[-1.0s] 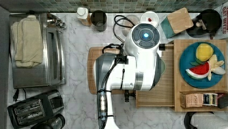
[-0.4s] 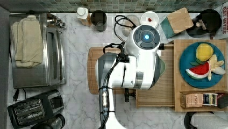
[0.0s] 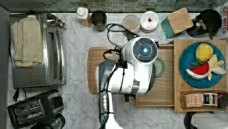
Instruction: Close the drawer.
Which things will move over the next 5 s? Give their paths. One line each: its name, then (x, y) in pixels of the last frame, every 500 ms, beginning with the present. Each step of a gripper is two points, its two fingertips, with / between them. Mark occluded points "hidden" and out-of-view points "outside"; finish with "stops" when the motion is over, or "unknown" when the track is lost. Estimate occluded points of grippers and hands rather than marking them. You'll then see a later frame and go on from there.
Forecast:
wooden drawer with black handle: (154, 75) (154, 75) (154, 75) (154, 75) (154, 75) (154, 75) (154, 75) (161, 75) (175, 75) (188, 75) (191, 75)
small green bowl: (156, 67) (156, 67) (156, 67) (156, 67) (156, 67) (156, 67) (156, 67) (163, 67) (176, 67) hidden hidden
robot gripper: (133, 60)/(133, 63) (127, 65)/(127, 68) (122, 71)/(122, 73) (117, 69)/(117, 72) (115, 70)/(115, 73) (115, 71)/(115, 74) (118, 71)/(118, 74) (130, 71)/(130, 74) (145, 71)/(145, 74) (158, 68)/(158, 71) (161, 67)/(161, 70)

